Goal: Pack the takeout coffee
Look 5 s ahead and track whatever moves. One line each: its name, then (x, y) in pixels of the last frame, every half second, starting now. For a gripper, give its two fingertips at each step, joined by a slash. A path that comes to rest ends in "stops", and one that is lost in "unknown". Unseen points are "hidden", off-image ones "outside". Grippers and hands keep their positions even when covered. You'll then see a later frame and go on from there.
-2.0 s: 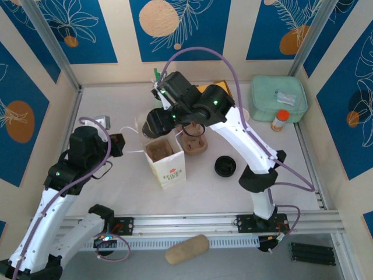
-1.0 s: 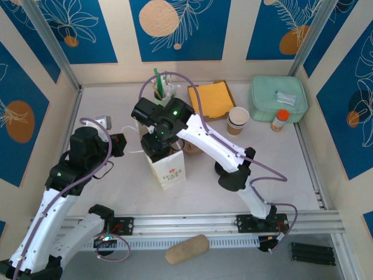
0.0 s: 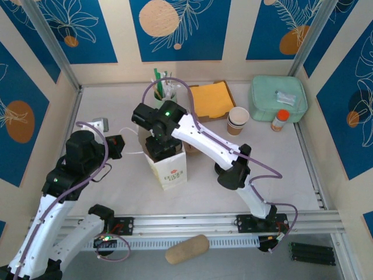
robot's right gripper: (158, 152)/(171, 145) (159, 156)/(172, 149) (163, 161)/(175, 154) (168, 164)/(181, 157) (169, 163)/(182, 158) (168, 163)/(182, 158) (168, 163)/(181, 158) (164, 163)/(177, 157) stops

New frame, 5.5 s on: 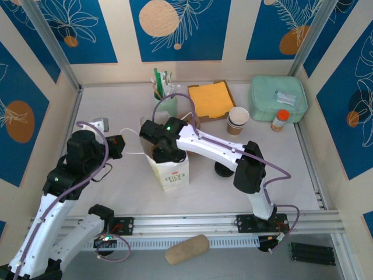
robot's right gripper: (164, 164)/(177, 158) (164, 164)/(177, 158) (165, 164)/(178, 159) (165, 164)/(178, 159) (165, 166)/(178, 161) (165, 166)/(178, 161) (165, 166)/(178, 161) (164, 166)/(178, 160) (161, 167)/(178, 160) (159, 169)/(179, 159) (157, 167)/(178, 158)

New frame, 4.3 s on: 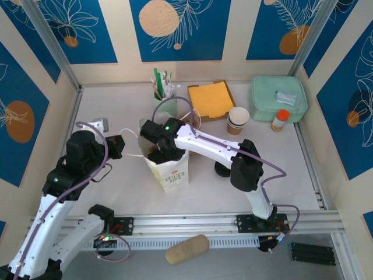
robot's left gripper: (122, 137)/(122, 137) (122, 137)/(123, 137) (123, 137)/(123, 137) (123, 137)/(123, 137) (123, 137)/(123, 137) (123, 137)/(123, 137) (123, 137)/(123, 137) (123, 137)/(124, 137) (119, 135)/(125, 134) (112, 133)/(123, 131) (106, 126)/(123, 124)
robot's right gripper: (159, 168)/(179, 159) (159, 169)/(179, 159) (157, 167)/(177, 157) (156, 165)/(176, 155) (152, 160)/(173, 150) (152, 157)/(171, 148) (152, 154)/(169, 146) (154, 156)/(170, 148) (155, 157)/(171, 148) (155, 156)/(172, 147) (159, 136)/(177, 129)

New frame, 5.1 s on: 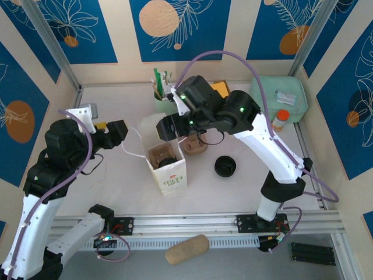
robot's left gripper: (107, 123)/(125, 121) (115, 109)/(135, 106) (121, 94)/(142, 91) (131, 90)/(152, 87) (133, 88)/(155, 86) (136, 89)/(157, 86) stops
robot's right gripper: (162, 131)/(179, 125) (168, 108)/(183, 106) (186, 81)/(200, 84) (187, 82)/(195, 86) (181, 84)/(189, 87) (179, 85)/(185, 89) (178, 87)/(179, 88) (178, 88)/(178, 88) (177, 84)/(181, 86) (176, 83)/(180, 86) (177, 87)/(180, 89)

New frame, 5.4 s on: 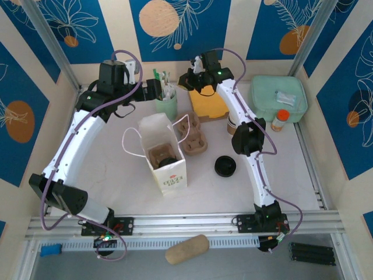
white wrapped straw: (170, 94) (169, 85) (167, 66) (163, 72) (163, 110) (157, 127) (150, 137) (150, 143) (157, 164) stops
robot's left gripper: (137, 89)/(158, 86) (137, 89)/(158, 86) (134, 89)/(155, 86) (128, 95)/(149, 92) (109, 105)/(132, 101) (111, 112)/(133, 107) (114, 118)/(136, 114) (115, 119)/(136, 115) (116, 119)/(137, 115) (121, 117)/(141, 113) (130, 111)/(150, 108)
robot's right gripper: (178, 85)/(178, 85) (180, 76)/(180, 76) (186, 60)/(186, 60) (188, 65)/(188, 65) (186, 110)/(186, 110) (180, 132)/(180, 132) (162, 133)/(163, 133) (156, 145)/(159, 143) (149, 145)/(162, 136) (156, 126)/(178, 119) (201, 104)/(217, 109)

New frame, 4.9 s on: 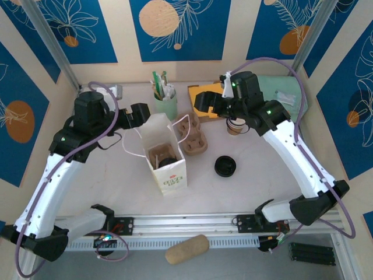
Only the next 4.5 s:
robot's left gripper: (128, 112)/(148, 108) (135, 109)/(154, 106) (139, 102)/(159, 100) (143, 102)/(162, 99) (144, 100)/(163, 98) (144, 100)/(163, 98) (144, 100)/(163, 98) (145, 99)/(164, 98) stops
robot's right gripper: (196, 102)/(214, 106) (202, 116)/(213, 120) (206, 110)/(214, 114) (209, 112)/(216, 117) (210, 112)/(216, 116) (211, 115)/(216, 118) (214, 115)/(214, 116) (214, 105)/(215, 106) (215, 111)/(217, 113) (213, 111)/(218, 114)

